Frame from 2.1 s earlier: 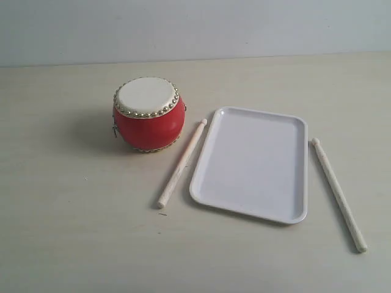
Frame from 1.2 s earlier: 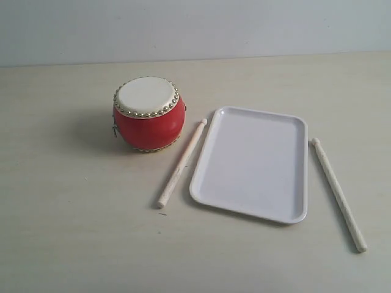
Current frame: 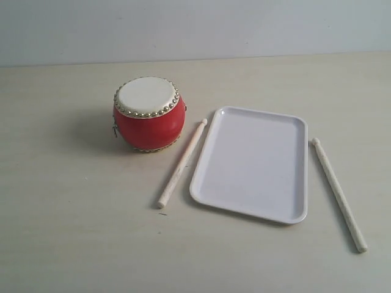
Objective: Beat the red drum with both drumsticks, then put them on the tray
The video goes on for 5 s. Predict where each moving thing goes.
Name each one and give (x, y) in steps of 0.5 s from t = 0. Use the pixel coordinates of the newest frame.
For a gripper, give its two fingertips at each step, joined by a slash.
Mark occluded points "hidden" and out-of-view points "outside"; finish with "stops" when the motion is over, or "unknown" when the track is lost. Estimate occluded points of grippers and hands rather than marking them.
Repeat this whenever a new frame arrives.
robot's right gripper: outside outside outside (380, 158)/(387, 157) (345, 179)/(370, 174) (328, 196)/(360, 190) (324, 196)/(356, 190) (324, 211)/(358, 203) (326, 221)/(360, 214) (331, 219)/(365, 212) (339, 220)/(373, 212)

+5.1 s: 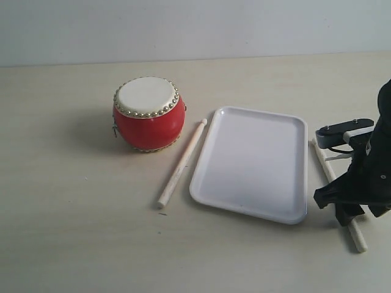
wooden drumstick: (338, 195) (338, 195) (340, 195) (341, 195) (341, 196) (340, 196) (346, 184) (361, 152) (367, 140) (370, 133) (373, 126)
robot's left gripper: outside outside outside outside outside outside outside outside outside (24, 62)/(24, 62) (131, 145)/(151, 152)
robot's right gripper: (341, 222)/(375, 214) (342, 224)/(375, 218) (343, 224)/(374, 218) (341, 221)/(370, 215) (348, 219)/(359, 218) (342, 222)/(362, 219) (348, 222)/(358, 221) (364, 182)/(376, 181) outside outside (385, 162)/outside

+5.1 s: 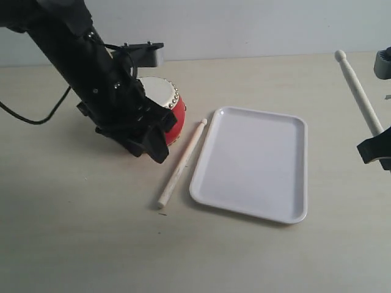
wooden drumstick: (373, 125) (373, 125) (373, 125) (373, 125) (373, 125) (373, 125) (373, 125) (371, 122) (368, 120) (365, 120) (299, 109)
wooden drumstick: (183, 164) (183, 164) (183, 164) (183, 164) (183, 164) (183, 164) (183, 164) (183, 164) (185, 133) (188, 94) (55, 112)
robot's left gripper: (142, 153)/(166, 159) (145, 162)/(172, 166) (152, 174)/(178, 177) (159, 173)/(184, 180) (162, 174)/(188, 181) (163, 174)/(188, 181) (166, 179)/(190, 185) (172, 181)/(182, 183) (172, 166)/(181, 167) (172, 114)/(183, 115) (16, 115)/(28, 116)
robot's right gripper: (385, 162)/outside (385, 163)/outside (385, 163)/outside (385, 163)/outside (385, 163)/outside (385, 163)/outside (385, 162)/outside (383, 160)/outside (382, 157)/outside (375, 158)/(387, 156) (319, 144)/(329, 142)

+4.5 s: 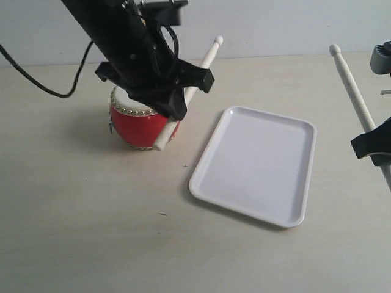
wooden drumstick: (365, 120) (299, 109) (206, 115) (186, 123) (188, 112) (182, 104) (176, 96) (192, 78) (220, 81) (217, 93) (203, 68)
wooden drumstick: (188, 94) (55, 112) (34, 186) (37, 162) (27, 117) (24, 108) (22, 101) (36, 101) (69, 109) (73, 99) (64, 99)
robot's left gripper: (172, 114)/(183, 115) (16, 115)/(28, 116) (13, 211)/(25, 213) (20, 189)/(32, 190) (15, 151)/(27, 152) (11, 140)/(23, 142) (11, 137)/(24, 139) (14, 139)/(26, 141) (61, 129)/(70, 131) (71, 158)/(79, 161) (18, 184)/(29, 187)
robot's right gripper: (375, 158)/(387, 156) (319, 144)/(329, 142) (219, 139)/(228, 135) (198, 147)/(208, 142) (199, 137)/(208, 133) (194, 141)/(203, 138) (191, 155)/(200, 152) (197, 77)/(207, 73) (237, 129)/(246, 124) (240, 125)/(249, 121) (199, 162)/(207, 158)

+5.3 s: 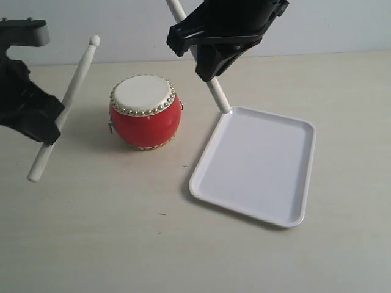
wooden drumstick: (197, 49) (198, 51) (179, 99) (185, 99) (194, 52) (220, 76) (272, 153) (287, 163) (289, 162) (286, 171) (287, 171)
wooden drumstick: (64, 109) (94, 136) (60, 82) (65, 111) (95, 110) (84, 103) (47, 85) (47, 85) (48, 85) (55, 86) (112, 105)
robot's left gripper: (47, 138)/(56, 141) (77, 160)/(85, 162) (36, 114)/(46, 117) (43, 150)/(52, 153) (87, 158)/(95, 160) (65, 115)/(73, 118) (39, 132)/(48, 135) (39, 133)/(48, 136) (40, 132)/(49, 135) (42, 131)/(51, 134) (104, 155)/(112, 157)
robot's right gripper: (200, 79)/(210, 75) (202, 79)/(212, 75) (192, 169)/(200, 166) (191, 115)/(200, 111) (198, 88)/(207, 84) (244, 111)/(254, 110) (264, 176)/(274, 178) (274, 193)/(284, 196) (278, 185)/(287, 189) (274, 186)/(292, 193) (323, 120)/(324, 120)

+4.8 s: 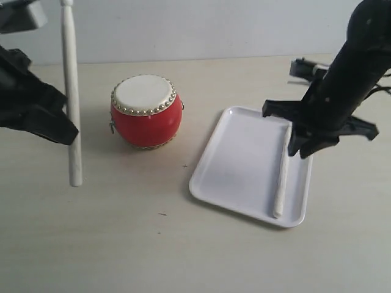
wooden drumstick: (71, 91) (184, 131) (180, 133) (179, 135) (178, 136) (178, 136) (178, 136) (179, 136) (189, 138) (222, 147) (254, 155)
robot's left gripper: (66, 139)/(75, 141) (171, 164)/(179, 166) (178, 174)/(183, 172) (180, 175)/(185, 173) (180, 175)/(185, 173) (180, 175)/(185, 173) (180, 175)/(185, 173) (180, 175)/(185, 173) (180, 175)/(185, 173) (115, 118)/(118, 117) (31, 61)/(31, 61)
robot's right gripper: (288, 155)/(301, 158) (308, 86)/(308, 86) (234, 71)/(234, 71) (176, 123)/(197, 129) (175, 123)/(199, 127) (169, 133)/(190, 138) (165, 136)/(187, 138) (162, 137)/(184, 140) (164, 137)/(171, 139) (228, 132)/(236, 137) (263, 154)/(272, 158)

